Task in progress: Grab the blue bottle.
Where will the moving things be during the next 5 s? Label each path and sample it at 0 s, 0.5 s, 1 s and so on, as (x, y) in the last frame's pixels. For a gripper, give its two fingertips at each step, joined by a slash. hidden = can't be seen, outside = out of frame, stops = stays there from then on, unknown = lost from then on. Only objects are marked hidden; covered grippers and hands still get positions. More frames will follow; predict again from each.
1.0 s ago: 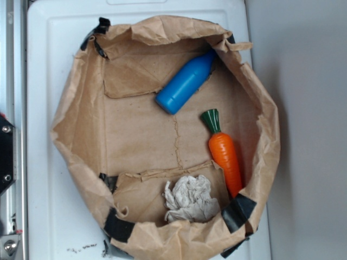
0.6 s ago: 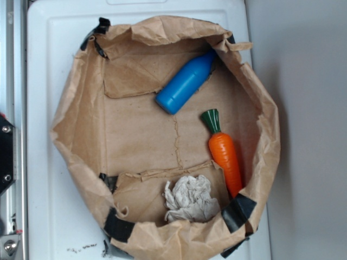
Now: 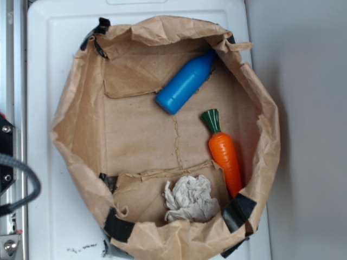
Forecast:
blue plastic bottle: (187, 82) (187, 82) (187, 82) (187, 82) (187, 82) (187, 82) (187, 82) (191, 85) (197, 92) (197, 90) (169, 90)
orange toy carrot: (224, 154) (224, 154) (224, 154) (224, 154) (224, 154) (224, 154) (224, 154) (226, 154) (229, 155) (232, 154) (223, 153)
black robot gripper: outside outside outside (52, 192)/(49, 117) (135, 168)/(129, 100) (153, 151)/(145, 91) (165, 148)/(156, 90) (184, 137)/(175, 84) (209, 117)/(198, 74) (206, 107)/(197, 74) (176, 110)/(166, 72)

